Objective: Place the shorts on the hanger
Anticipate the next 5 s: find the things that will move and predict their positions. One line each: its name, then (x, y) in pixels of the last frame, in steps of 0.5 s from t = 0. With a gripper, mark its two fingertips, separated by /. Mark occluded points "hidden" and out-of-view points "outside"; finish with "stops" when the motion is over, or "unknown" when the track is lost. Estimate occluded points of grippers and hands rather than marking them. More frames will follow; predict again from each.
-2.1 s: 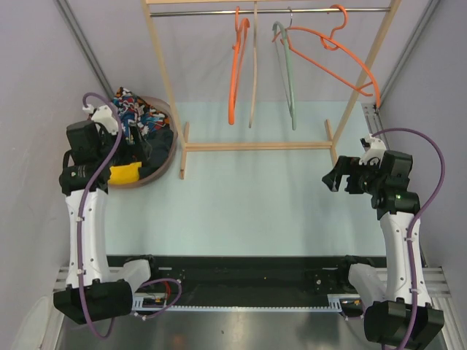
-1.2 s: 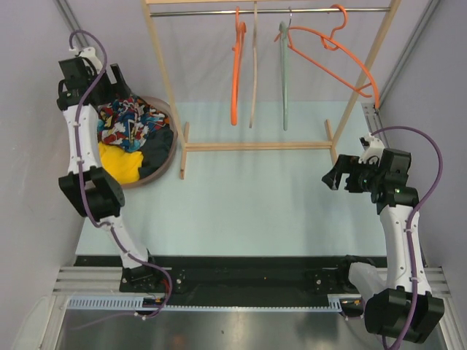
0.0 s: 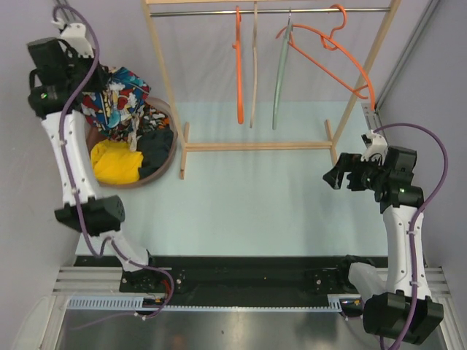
colorful comic-print shorts: (117, 104) (144, 135) (179, 175) (197, 190) (190, 212) (191, 212) (203, 212) (232, 209) stops
robot's left gripper: (109, 76)/(109, 76) (125, 90)/(125, 90) (194, 159)/(194, 159) (179, 166)/(185, 176) (200, 188)/(200, 215) (242, 192)/(238, 212) (263, 160)/(263, 160) (212, 241)/(205, 254) (258, 200)/(251, 222) (294, 179)/(293, 192) (271, 194)/(271, 194)
robot's right gripper: (324, 176)/(347, 176) (325, 174)/(347, 171) (323, 177)/(345, 173) (322, 177)/(344, 175) (319, 177)/(338, 178) (318, 179)/(336, 185) (318, 178)/(335, 183) (316, 177)/(331, 184) (312, 183)/(326, 191) (327, 178)/(342, 188) (327, 177)/(340, 187)

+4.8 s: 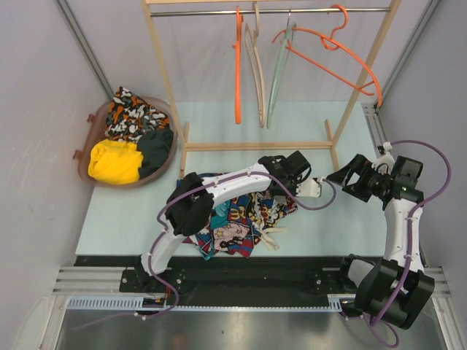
colorful comic-print shorts: (231, 212) (231, 212) (220, 209) (208, 205) (205, 204) (203, 204) (201, 203) (201, 203) (208, 195) (225, 189) (243, 181)
robot's left gripper: (280, 189)/(280, 190) (271, 193)/(271, 193) (225, 147)/(225, 147) (182, 148)/(182, 148) (179, 151)/(179, 151) (175, 148)/(175, 148) (173, 148)/(173, 148) (173, 148)/(173, 148) (165, 144)/(165, 144) (173, 140)/(173, 140) (145, 114)/(145, 114)
robot's right gripper: (328, 177)/(342, 188) (326, 177)/(340, 187) (316, 176)/(331, 181) (276, 197)/(290, 188) (243, 230)/(250, 209) (228, 229)/(234, 209) (228, 227)/(231, 217) (228, 229)/(230, 219) (251, 200)/(251, 200) (300, 176)/(300, 176) (333, 118)/(333, 118)

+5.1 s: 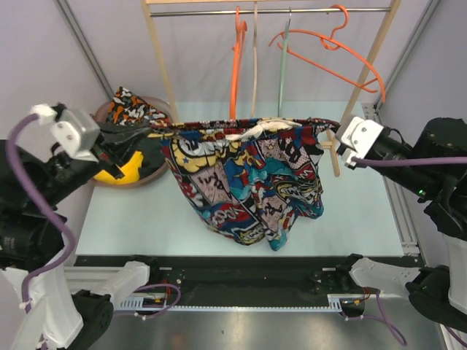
colorful comic-print shorts: (248, 178) (239, 218) (238, 227) stops
robot's left gripper: (152, 122)/(152, 122) (187, 185)/(187, 185) (192, 208)/(192, 208) (186, 209)/(191, 218) (183, 192)/(193, 211) (181, 144)/(199, 166) (180, 138)/(200, 160) (180, 140)/(200, 161) (183, 142)/(202, 162) stops
robot's right gripper: (332, 124)/(332, 124) (304, 183)/(304, 183) (292, 213)/(292, 212) (296, 228)/(296, 210) (297, 216)/(307, 189) (307, 127)/(336, 112) (353, 63)/(387, 51) (344, 73)/(373, 58) (343, 77)/(358, 67) (352, 74)/(352, 73) (358, 73)/(360, 72)

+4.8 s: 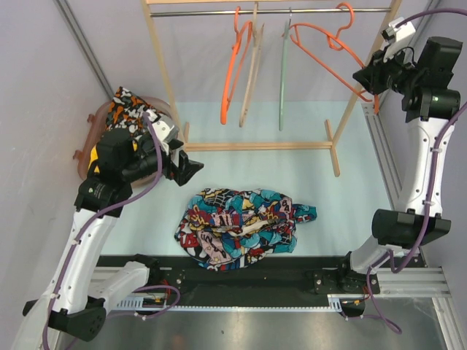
orange plastic hanger: (338, 55) (343, 53) (343, 73) (329, 156) (297, 197) (277, 221) (269, 218) (263, 209) (257, 205) (249, 205) (245, 204)
robot's left gripper: (184, 144)/(203, 163) (186, 144)/(204, 163) (186, 144)/(206, 162) (191, 167)/(208, 183) (186, 189)/(197, 206) (185, 208)/(191, 229) (194, 209)/(198, 223) (198, 205)/(198, 205) (200, 200)/(200, 200) (202, 198)/(202, 198) (180, 181)/(188, 197)
robot's right gripper: (355, 74)/(357, 73) (359, 74)/(362, 73) (365, 87)/(368, 86) (350, 174)/(351, 173) (319, 202)/(319, 200) (307, 222)/(307, 220) (298, 225)/(298, 223) (293, 215)/(294, 213) (285, 210)/(286, 208) (272, 209)/(272, 207) (265, 208)/(265, 206)

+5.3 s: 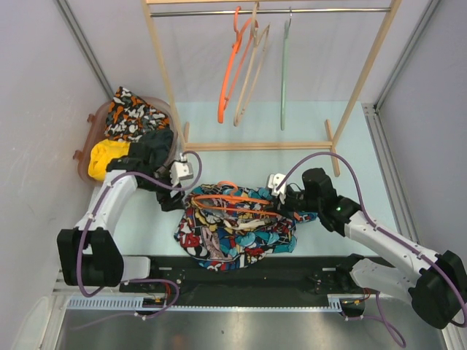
orange plastic hanger: (243, 203) (241, 203) (240, 206) (242, 214) (241, 212) (237, 201) (236, 193) (237, 192) (235, 189) (236, 187) (252, 181)
robot's left gripper: (182, 188)/(186, 207) (202, 202)/(202, 203) (198, 202)/(198, 203) (199, 206)/(199, 207) (199, 207)/(199, 209) (191, 200)/(191, 202) (191, 197)/(191, 198) (194, 190)/(195, 192) (191, 192)/(192, 194) (194, 185)/(194, 187) (197, 184)/(198, 186)
robot's right gripper: (264, 207)/(264, 205) (263, 206)/(264, 205) (280, 205)/(293, 183) (275, 216)/(283, 205) (271, 221)/(276, 213) (291, 201)/(291, 201) (296, 199)/(296, 199) (296, 193)/(297, 191) (289, 190)/(301, 175) (258, 197)/(261, 182) (250, 187)/(250, 186)

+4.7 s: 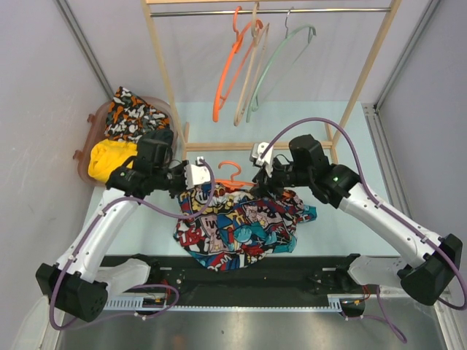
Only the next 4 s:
colorful comic-print shorts: (239, 225) (249, 214) (276, 192) (308, 151) (318, 110) (319, 104) (320, 101) (325, 108) (330, 114)
orange plastic hanger: (238, 187) (265, 175) (308, 148) (348, 102) (357, 58) (357, 48) (356, 43) (358, 46) (360, 49)
robot's left gripper: (197, 184)/(198, 186) (198, 169)/(203, 190) (200, 149)/(210, 177) (199, 150)/(211, 178) (199, 154)/(211, 182) (199, 157)/(211, 185) (198, 159)/(210, 187) (181, 153)/(198, 168) (159, 136)/(180, 142)
robot's right gripper: (250, 191)/(252, 182) (261, 183)/(261, 182) (323, 165)/(324, 165) (352, 108)/(353, 108) (355, 66)/(357, 67) (354, 58)/(355, 58) (351, 54)/(352, 55) (345, 58)/(362, 60) (359, 62)/(393, 62)

